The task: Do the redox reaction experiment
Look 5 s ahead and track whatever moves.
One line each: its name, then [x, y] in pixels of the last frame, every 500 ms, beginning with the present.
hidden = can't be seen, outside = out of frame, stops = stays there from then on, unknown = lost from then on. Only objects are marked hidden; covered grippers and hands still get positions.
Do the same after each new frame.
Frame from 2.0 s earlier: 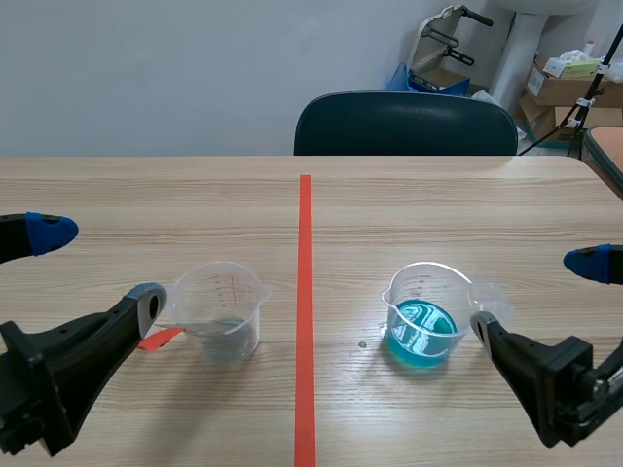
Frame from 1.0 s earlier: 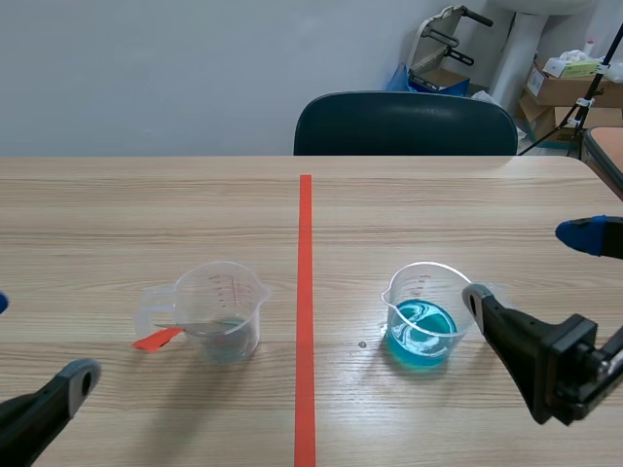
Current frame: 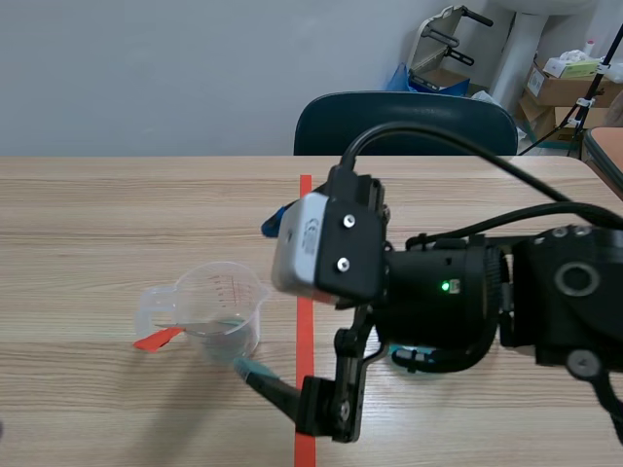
metal strip with red tab: [196, 332] [194, 329] [195, 306] [189, 262] [183, 217] [163, 160] [150, 137] [148, 140] stops
robot's right gripper: [259, 287] [170, 277] [169, 268] [181, 251] [156, 168] [99, 31] outside stops

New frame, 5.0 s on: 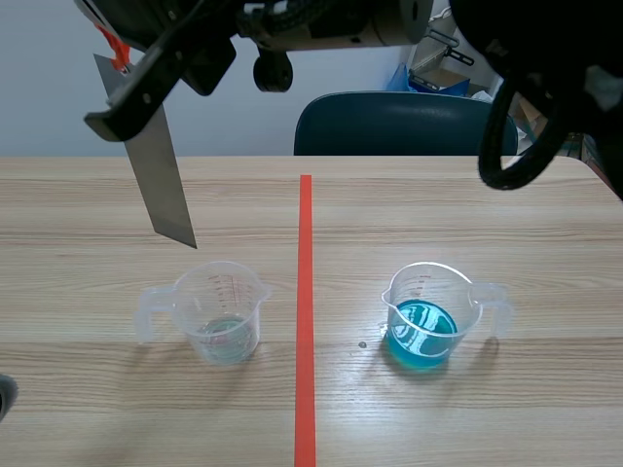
metal strip with red tab: [147, 141] [147, 141] [147, 141] [147, 141] [186, 152] [293, 160] [403, 169] [460, 173] [472, 163] stops
robot's right gripper: outside outside outside outside [99, 10] [278, 46] [420, 66] [491, 69] [505, 51] stops

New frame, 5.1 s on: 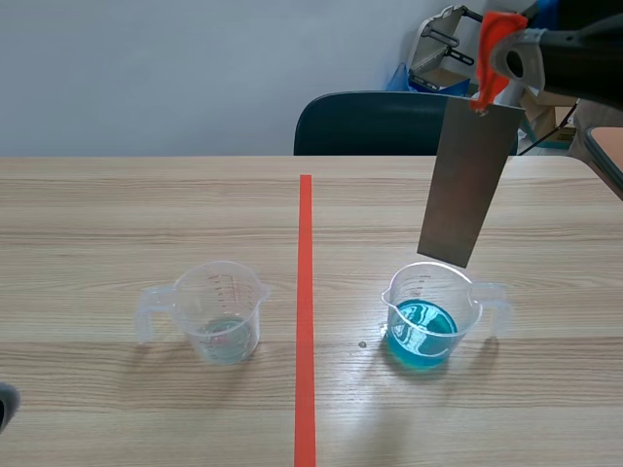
robot's left gripper: outside outside outside outside outside outside outside outside [56, 316] [206, 298] [328, 264]
robot's right gripper: [504, 48] [505, 54] stops

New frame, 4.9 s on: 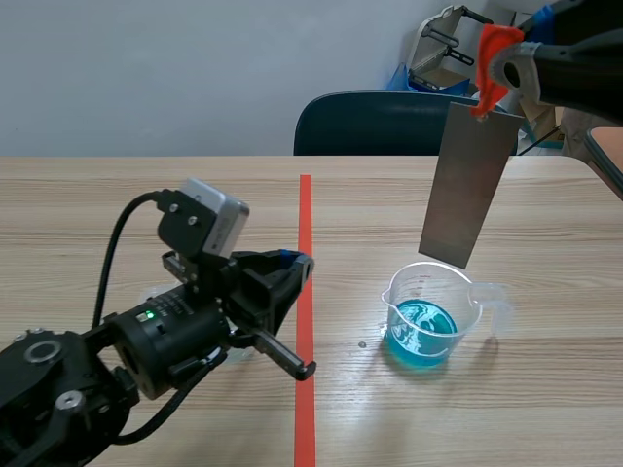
robot's left gripper: [310, 263] [371, 262] [383, 264] [372, 275] [321, 381] [306, 350] [299, 352] stops

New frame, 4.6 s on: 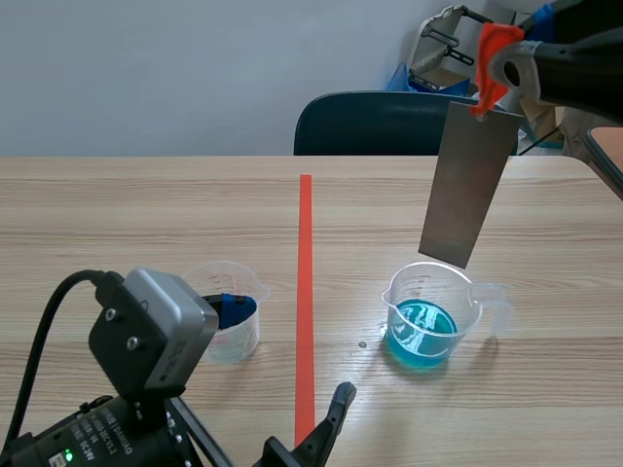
metal strip with red tab: [470, 163] [470, 163] [469, 163] [467, 160] [464, 158] [467, 194] [459, 247] [449, 272] [441, 281] stops
robot's right gripper: [502, 58] [502, 57] [502, 57] [502, 57] [502, 56] [495, 107] [493, 169] [455, 226] stops

